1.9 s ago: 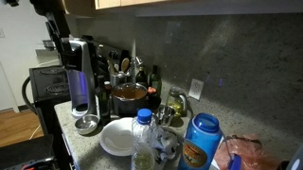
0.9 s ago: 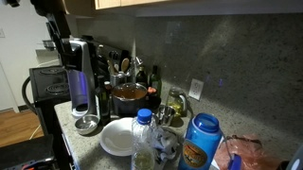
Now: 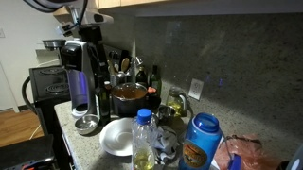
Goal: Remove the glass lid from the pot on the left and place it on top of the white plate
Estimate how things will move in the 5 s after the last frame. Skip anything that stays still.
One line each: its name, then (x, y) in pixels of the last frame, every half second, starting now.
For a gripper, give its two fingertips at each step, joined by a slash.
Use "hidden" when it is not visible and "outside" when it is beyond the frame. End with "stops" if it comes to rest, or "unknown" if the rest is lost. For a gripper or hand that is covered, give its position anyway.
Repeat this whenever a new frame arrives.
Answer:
gripper: (104, 71)/(97, 68) (117, 73)/(111, 67) (128, 79)/(122, 71) (130, 81)/(124, 74) (130, 83)/(125, 76) (130, 85)/(125, 79) (128, 86)/(126, 83) (127, 85)/(126, 84) (127, 84)/(126, 83) (127, 80)/(126, 79) (128, 77)/(128, 76)

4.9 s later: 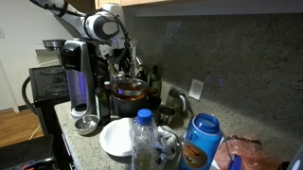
glass pot lid: (129, 86) (133, 90) (135, 98) (134, 104) (127, 113) (123, 121) (119, 129) (114, 134) (109, 140) (91, 150) hidden
gripper: (128, 77)/(127, 76) (132, 80)/(132, 79) (134, 87)/(134, 85) (133, 91)/(133, 89) (128, 100)/(128, 99) (123, 108)/(123, 106) (120, 115)/(120, 113) (120, 119)/(121, 117) (121, 120)/(121, 116) (119, 121)/(121, 110) (118, 115)/(120, 104)

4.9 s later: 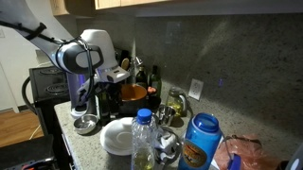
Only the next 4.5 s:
gripper: (119, 117)/(121, 106) (115, 106)/(115, 97) (116, 93)/(115, 86) (117, 87)/(116, 80) stops

